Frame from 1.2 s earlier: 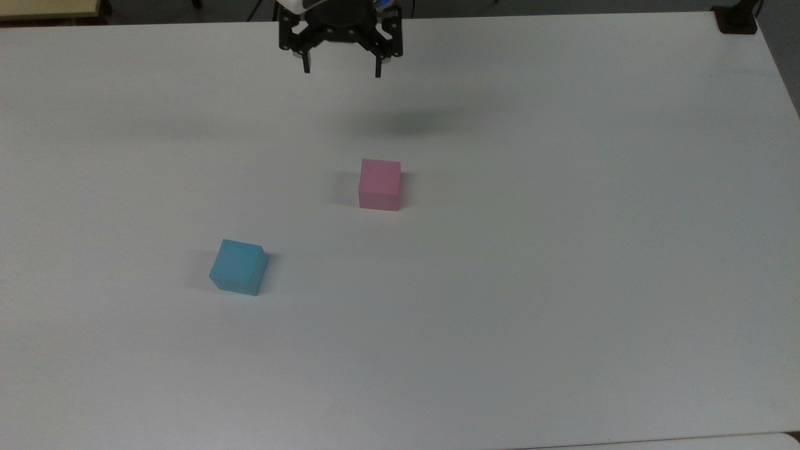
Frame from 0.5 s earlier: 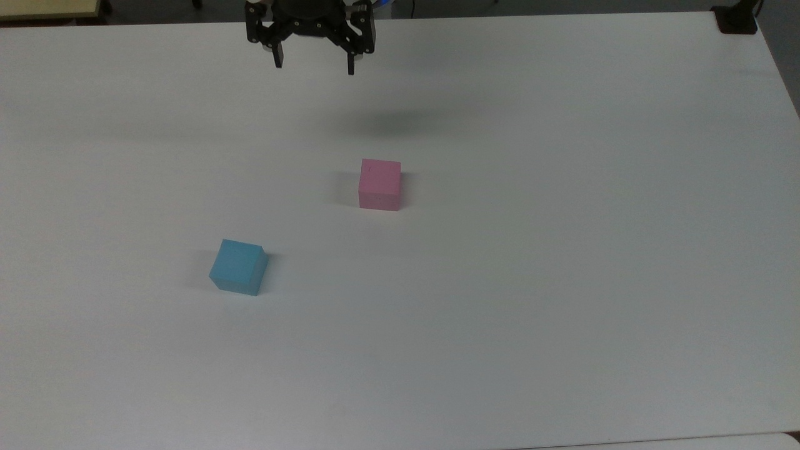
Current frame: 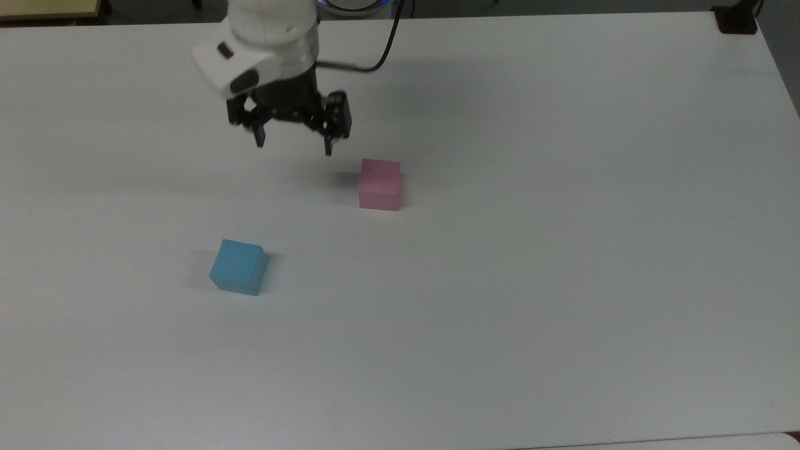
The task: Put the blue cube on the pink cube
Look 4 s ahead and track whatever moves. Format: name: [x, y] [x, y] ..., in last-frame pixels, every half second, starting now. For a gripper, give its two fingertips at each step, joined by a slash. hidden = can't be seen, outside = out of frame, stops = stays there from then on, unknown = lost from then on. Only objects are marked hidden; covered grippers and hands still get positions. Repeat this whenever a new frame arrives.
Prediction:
blue cube: [239, 267] [239, 267] [240, 267] [261, 265] [332, 190] [362, 169] [376, 167] stops
gripper: [263, 144]/[325, 152] [220, 236]/[278, 247] [220, 265]/[273, 274] [245, 268]/[282, 273] [317, 186]/[354, 189] [349, 169]/[384, 175] [351, 163]/[401, 170] [342, 144]/[399, 155] [313, 93]/[377, 101]

